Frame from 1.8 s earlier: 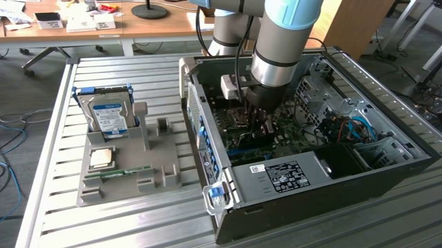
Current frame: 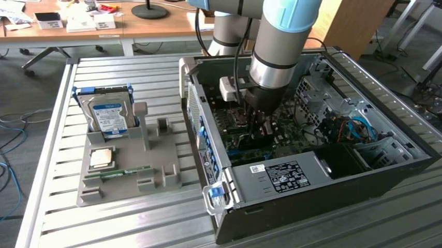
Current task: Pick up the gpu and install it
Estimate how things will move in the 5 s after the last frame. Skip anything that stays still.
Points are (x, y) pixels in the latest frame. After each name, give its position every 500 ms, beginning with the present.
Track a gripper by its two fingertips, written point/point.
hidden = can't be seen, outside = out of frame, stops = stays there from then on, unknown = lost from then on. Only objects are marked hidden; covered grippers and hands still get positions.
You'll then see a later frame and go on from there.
gripper: (249, 136)/(251, 142) (249, 136)/(251, 142) (249, 136)/(251, 142) (248, 136)/(251, 142) (248, 133)/(252, 145) (247, 132)/(253, 146) (248, 129)/(254, 143) (249, 125)/(255, 138) (251, 120)/(257, 134) (252, 115)/(258, 129) (253, 111)/(260, 125)

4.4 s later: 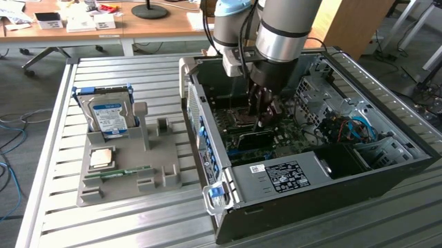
gripper: (252, 116)/(258, 130) (253, 112)/(259, 126) (254, 109)/(260, 123) (254, 107)/(261, 121) (254, 107)/(261, 121) (254, 107)/(261, 121) (254, 107)/(261, 121) (255, 110)/(260, 119) (257, 113)/(258, 116) stops

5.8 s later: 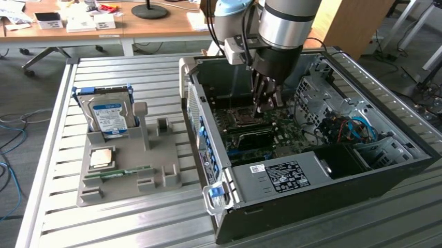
gripper: (257, 117)/(257, 117) (256, 117)/(256, 118) (256, 118)/(256, 118) (256, 120)/(256, 120) (255, 121)/(255, 121) (255, 120)/(255, 121) (253, 120)/(253, 120) (252, 122)/(252, 123) (252, 124)/(252, 125) stops

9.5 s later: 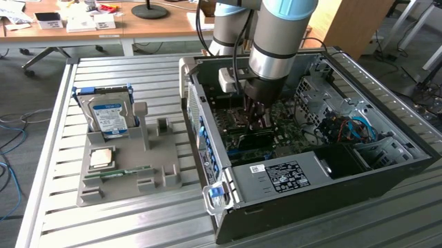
gripper: (249, 133)/(250, 133) (249, 133)/(249, 133) (249, 133)/(249, 133) (249, 133)/(249, 134) (249, 134)/(249, 134) (249, 134)/(249, 134) (249, 133)/(249, 133) (250, 130)/(250, 130) (251, 126)/(251, 127) (252, 122)/(253, 122) (254, 118)/(254, 118)

